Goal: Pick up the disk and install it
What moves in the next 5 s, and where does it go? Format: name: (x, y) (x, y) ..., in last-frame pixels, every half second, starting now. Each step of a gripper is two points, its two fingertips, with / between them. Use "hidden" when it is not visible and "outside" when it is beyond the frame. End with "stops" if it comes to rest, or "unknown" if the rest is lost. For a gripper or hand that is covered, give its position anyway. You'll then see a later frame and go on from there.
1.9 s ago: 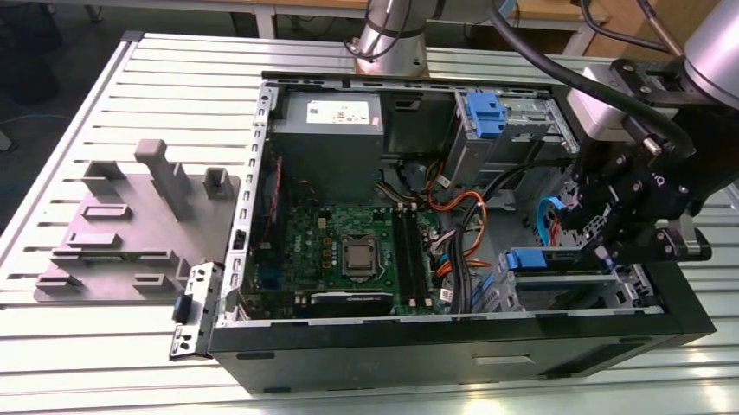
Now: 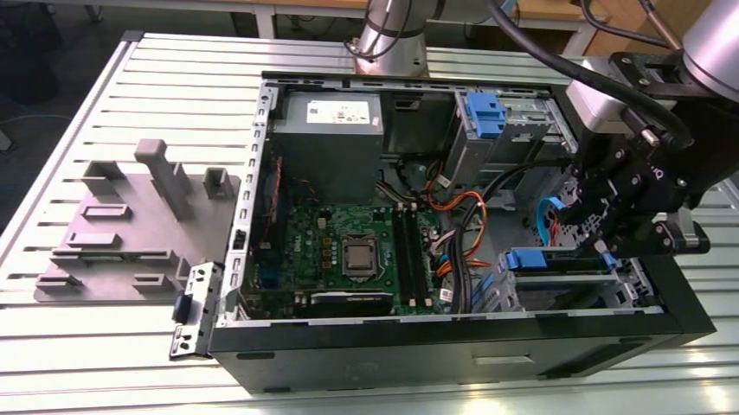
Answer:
gripper: (582, 221)/(597, 250) (582, 221)/(597, 249) (582, 220)/(596, 248) (582, 218)/(597, 247) (584, 215)/(599, 243) (584, 212)/(599, 240) (581, 205)/(595, 233) (577, 198)/(591, 226) (574, 193)/(588, 220) stops

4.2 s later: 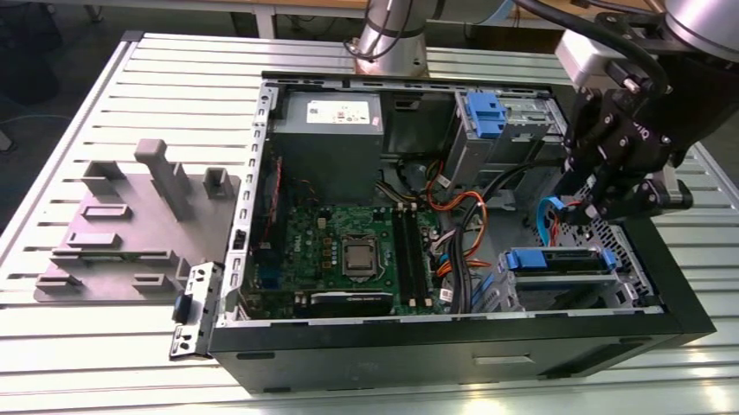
gripper: (574, 192)/(587, 218) (573, 191)/(586, 218) (572, 192)/(585, 218) (572, 191)/(585, 217) (571, 191)/(584, 217) (571, 191)/(584, 217) (569, 193)/(582, 219) (568, 196)/(582, 221) (567, 198)/(580, 224) (569, 202)/(582, 229) (571, 206)/(584, 233)

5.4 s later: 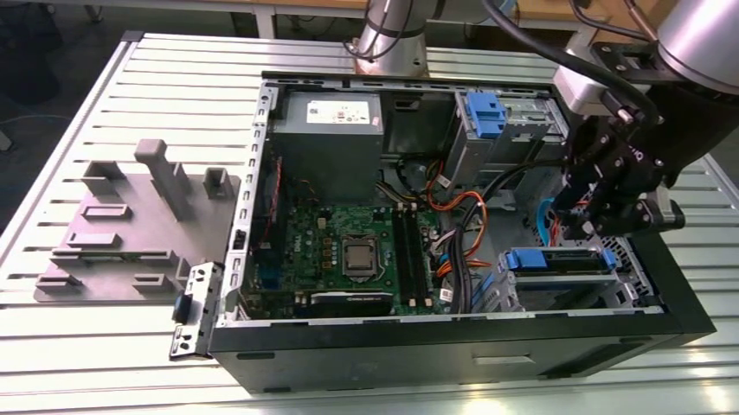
gripper: (572, 207)/(586, 233) (577, 207)/(591, 233) (578, 211)/(592, 237) (578, 212)/(592, 239) (578, 212)/(592, 239) (577, 212)/(590, 239) (566, 213)/(579, 239) (565, 213)/(577, 240) (564, 213)/(577, 240) (567, 219)/(573, 234) (569, 224)/(571, 229)

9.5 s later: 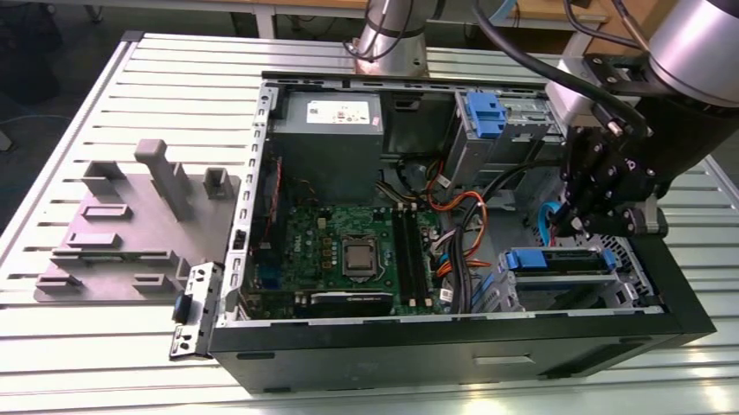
gripper: (573, 225)/(575, 229) (575, 230)/(578, 235) (579, 239)/(581, 243) stops

